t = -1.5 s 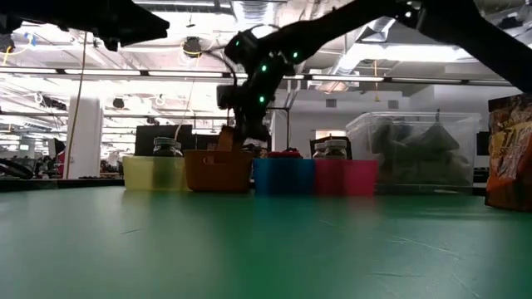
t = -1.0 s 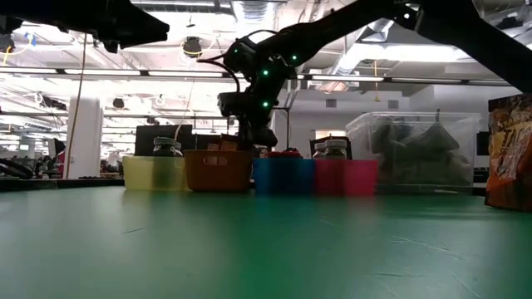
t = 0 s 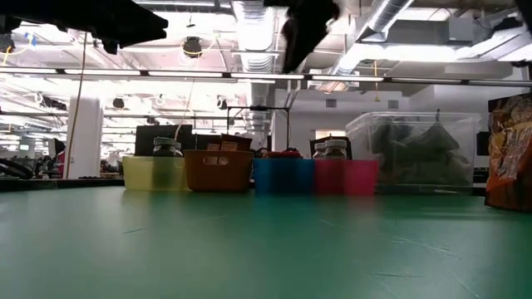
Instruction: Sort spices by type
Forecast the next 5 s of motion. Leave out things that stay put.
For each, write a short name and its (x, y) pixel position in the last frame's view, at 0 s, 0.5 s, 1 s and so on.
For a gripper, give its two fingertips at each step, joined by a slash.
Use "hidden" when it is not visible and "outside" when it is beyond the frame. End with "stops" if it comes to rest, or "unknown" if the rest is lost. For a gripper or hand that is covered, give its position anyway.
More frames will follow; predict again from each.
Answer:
orange and black spice pouch: (517, 153) (517, 153) (517, 153) (510, 152) (498, 152) (438, 137) (308, 100) (274, 110) (240, 119) (227, 137) (227, 154)
robot's left gripper: (166, 33)/(168, 25) (165, 27)/(167, 18) (166, 23)/(167, 14) (166, 25)/(166, 15) (166, 27)/(166, 17) (166, 26)/(166, 17) (167, 30)/(168, 21) (167, 36)/(168, 29) (165, 49)/(166, 42) (164, 54)/(165, 46) (164, 54)/(165, 46)
robot's right gripper: (288, 73)/(283, 76) (422, 32)/(402, 52) (496, 51)/(493, 63) (515, 78)/(518, 85) (523, 119)/(521, 122) (435, 121)/(435, 121) (315, 76)/(315, 76) (240, 83)/(240, 83) (230, 105)/(230, 105) (231, 115)/(231, 115) (229, 134)/(229, 133)

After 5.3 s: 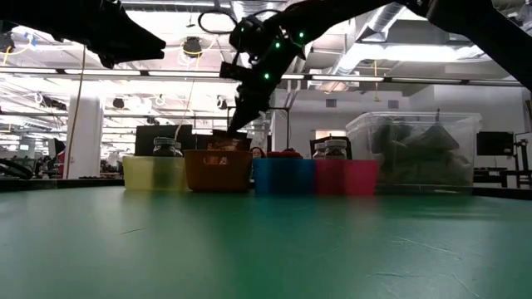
robot's left gripper: (164, 54)/(165, 46) (161, 48)/(161, 41) (155, 23)/(146, 14) (148, 42)/(142, 32) (144, 63)/(138, 53) (127, 60)/(113, 51) (88, 70)/(57, 55) (89, 93)/(58, 90) (92, 98)/(63, 93) stops
robot's right gripper: (228, 133)/(229, 130) (261, 94)/(262, 97) (312, 67)/(312, 75) (379, 39)/(374, 52) (412, 62)/(402, 77) (419, 60)/(407, 74) (415, 61)/(406, 76) (418, 99)/(410, 110) (419, 105)/(411, 115) stops

